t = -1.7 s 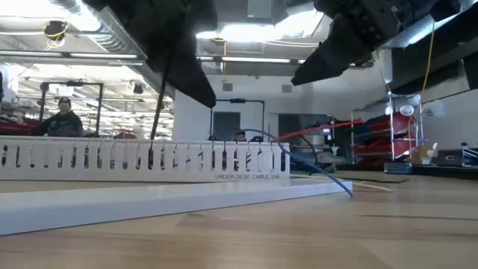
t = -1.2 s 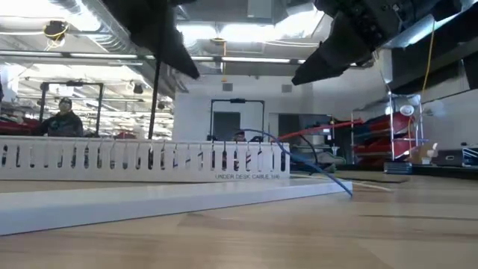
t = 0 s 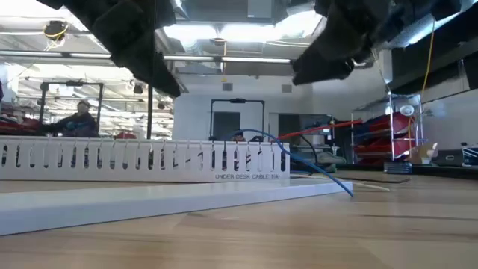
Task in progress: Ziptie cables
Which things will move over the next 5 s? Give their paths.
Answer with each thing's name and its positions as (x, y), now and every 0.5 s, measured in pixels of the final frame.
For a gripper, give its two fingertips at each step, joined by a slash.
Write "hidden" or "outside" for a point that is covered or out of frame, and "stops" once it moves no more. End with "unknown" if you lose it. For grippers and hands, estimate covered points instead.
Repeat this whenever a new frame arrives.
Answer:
white slotted cable duct: (139, 160) (139, 160) (139, 160) (134, 160) (118, 159) (106, 158) (104, 158) (101, 159) (103, 160) (128, 160) (138, 160)
bundle of colored wires: (250, 159) (250, 159) (250, 159) (242, 159) (219, 159) (201, 159) (199, 159) (196, 159) (197, 159) (233, 160) (248, 160)
left gripper: (176, 97)/(179, 94) (134, 119)/(146, 115) (91, 140)/(113, 136) (59, 154)/(87, 149) (30, 154)/(53, 150) (0, 150)/(10, 147) (0, 143)/(4, 140) (0, 138)/(6, 136) (12, 152)/(30, 148) (64, 155)/(82, 152) (92, 155)/(105, 152)
right gripper: (294, 84)/(293, 81) (269, 97)/(267, 93) (243, 109)/(240, 105) (234, 126)/(231, 123) (243, 146)/(240, 143) (242, 153)/(240, 149) (240, 152)/(238, 148) (251, 129)/(248, 125) (272, 108)/(269, 105) (250, 117)/(247, 113) (242, 138)/(239, 134)

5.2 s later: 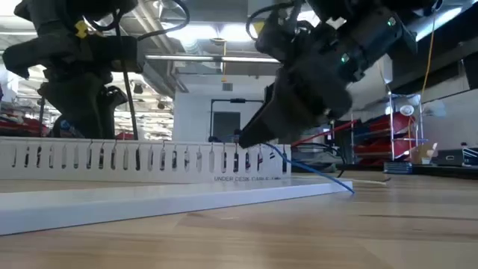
white slotted cable duct: (140, 161) (140, 161) (140, 161) (139, 160) (137, 160) (137, 160) (137, 160) (137, 160) (137, 160) (135, 160) (129, 160)
bundle of colored wires: (252, 161) (252, 161) (252, 161) (249, 163) (247, 164) (246, 164) (246, 165) (246, 167) (246, 167) (244, 168) (237, 168)
left gripper: (100, 155)/(111, 152) (105, 154)/(114, 151) (105, 154)/(114, 151) (105, 154)/(114, 151) (105, 155)/(114, 152) (105, 155)/(114, 152) (105, 155)/(114, 152) (105, 155)/(114, 152) (105, 155)/(114, 152) (105, 146)/(114, 144) (105, 125)/(112, 124)
right gripper: (242, 147)/(239, 143) (249, 134)/(246, 129) (253, 123)/(250, 119) (261, 137)/(258, 132) (269, 150)/(266, 145) (288, 152)/(284, 148) (296, 161)/(292, 158) (286, 158)/(283, 154) (285, 148)/(282, 145) (296, 160)/(292, 157) (308, 129)/(304, 126)

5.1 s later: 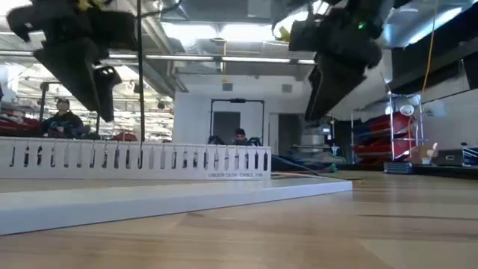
long white duct cover: (153, 202) (153, 202) (160, 200) (170, 196) (181, 192) (191, 191) (196, 191) (196, 191) (197, 191) (197, 191) (206, 165)
left gripper: (105, 121)/(111, 120) (108, 117)/(114, 117) (110, 116)/(115, 115) (110, 116)/(116, 115) (111, 116)/(117, 114) (111, 116)/(117, 114) (113, 116)/(119, 114) (116, 114)/(122, 112) (121, 110)/(127, 109) (125, 107)/(132, 105) (128, 92)/(134, 90)
right gripper: (311, 123)/(306, 120) (269, 150)/(248, 145) (251, 168)/(225, 160) (248, 181)/(227, 169) (246, 194)/(230, 178) (248, 163)/(228, 167) (177, 130)/(179, 144) (103, 138)/(126, 146) (60, 168)/(91, 168) (17, 199)/(56, 190) (52, 173)/(80, 167)

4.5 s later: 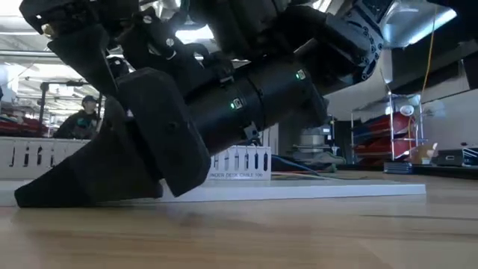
long white duct cover: (197, 191) (206, 165) (215, 139) (233, 116) (284, 101) (335, 85) (368, 82) (374, 106) (375, 111) stops
left gripper: (125, 107)/(132, 105) (128, 92)/(134, 90) (131, 77)/(135, 74) (137, 67)/(141, 64) (158, 76)/(161, 73) (178, 84)/(182, 81) (204, 105)/(208, 102) (232, 136)/(235, 133) (245, 155)/(248, 152) (247, 142)/(248, 139) (254, 155)/(243, 153)
right gripper: (17, 199)/(56, 190) (52, 173)/(80, 167) (87, 147)/(103, 145) (127, 126)/(134, 126) (192, 122)/(193, 118) (256, 118)/(251, 111) (303, 108)/(296, 101) (306, 118)/(302, 113) (305, 122)/(302, 117) stops

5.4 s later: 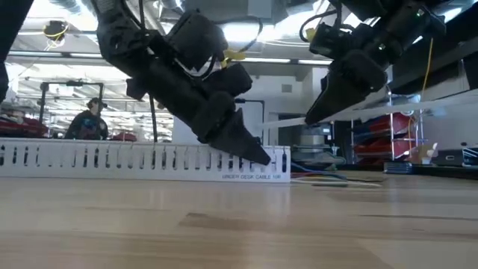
long white duct cover: (375, 111) (381, 114) (380, 125) (376, 124) (376, 126) (376, 126) (376, 126) (376, 126) (376, 125) (376, 126) (376, 140)
bundle of colored wires: (255, 172) (258, 172) (244, 174) (246, 174) (245, 174) (247, 174) stops
left gripper: (268, 163)/(254, 158) (271, 163)/(258, 158) (251, 166)/(242, 161) (254, 166)/(244, 161) (252, 167)/(241, 161) (256, 161)/(237, 158) (260, 154)/(232, 155) (271, 139)/(256, 148) (274, 152)/(263, 155) (273, 165)/(262, 161) (272, 166)/(261, 161)
right gripper: (308, 124)/(305, 120) (327, 127)/(320, 120) (329, 132)/(325, 125) (321, 130)/(318, 125) (323, 132)/(320, 126) (323, 132)/(320, 126) (323, 132)/(320, 126) (323, 132)/(320, 126) (322, 131)/(319, 126) (324, 132)/(320, 126) (326, 146)/(315, 140)

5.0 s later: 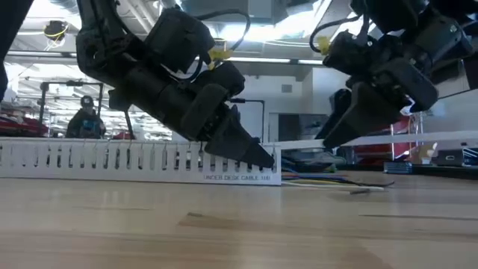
white slotted cable duct: (135, 161) (135, 161) (135, 161) (135, 161) (134, 161) (134, 161) (134, 161) (134, 161) (128, 161) (124, 161) (122, 161)
long white duct cover: (376, 140) (378, 129) (370, 147) (367, 159) (363, 160) (360, 159) (360, 159) (360, 159) (355, 151) (351, 148) (350, 148)
bundle of colored wires: (249, 175) (249, 175) (249, 175) (249, 175) (248, 176) (248, 176) (248, 176) (248, 176) (240, 176) (235, 176) (233, 176)
left gripper: (272, 166)/(261, 161) (272, 166)/(261, 161) (272, 166)/(261, 161) (271, 166)/(261, 161) (270, 167)/(259, 161) (270, 160)/(253, 156) (264, 137)/(238, 146) (259, 137)/(235, 146) (245, 139)/(225, 148) (238, 139)/(218, 148) (236, 139)/(217, 148)
right gripper: (326, 146)/(315, 140) (333, 134)/(324, 126) (322, 146)/(314, 137) (319, 157)/(311, 145) (314, 159)/(305, 147) (310, 158)/(302, 146) (309, 158)/(302, 146) (309, 158)/(301, 146) (279, 141)/(274, 134) (269, 138)/(265, 134) (270, 140)/(267, 136)

